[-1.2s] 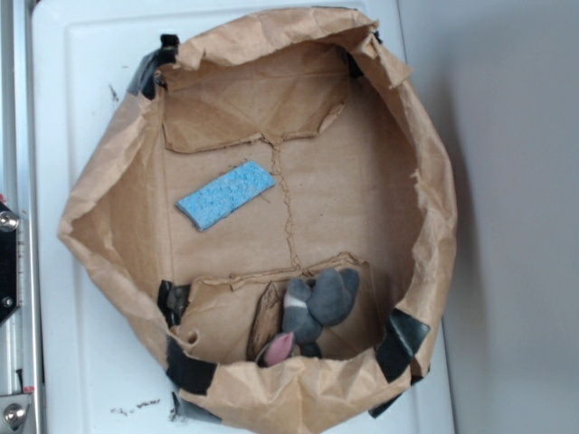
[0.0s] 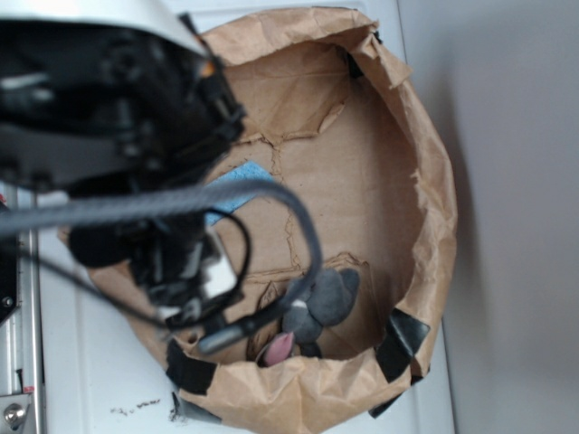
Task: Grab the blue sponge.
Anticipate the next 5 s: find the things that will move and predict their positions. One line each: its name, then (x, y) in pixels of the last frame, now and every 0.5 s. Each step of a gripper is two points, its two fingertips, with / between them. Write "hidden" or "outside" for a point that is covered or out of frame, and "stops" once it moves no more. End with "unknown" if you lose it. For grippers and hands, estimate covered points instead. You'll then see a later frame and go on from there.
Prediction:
black robot gripper: (197, 285)/(170, 217) (241, 279)/(219, 212) (256, 263)/(232, 196) (264, 241)/(236, 177) (258, 229)/(228, 169) (248, 225)/(218, 170) (235, 235)/(207, 180) (232, 235)/(209, 187) (229, 231)/(213, 195) (229, 230)/(218, 205) (248, 230)/(226, 186)

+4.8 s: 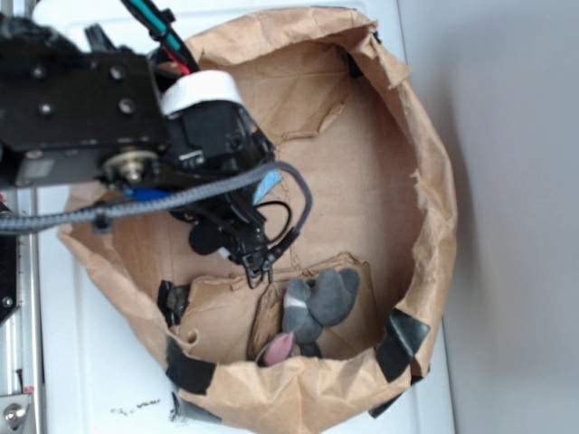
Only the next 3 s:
blue sponge: (235, 199) (235, 199) (235, 199) (227, 202) (218, 205) (216, 209) (224, 189)
black robot gripper: (236, 230)/(222, 201) (260, 229)/(230, 172) (256, 224)/(226, 172) (242, 223)/(218, 180) (227, 222)/(210, 189) (226, 226)/(208, 192) (238, 210)/(214, 170)

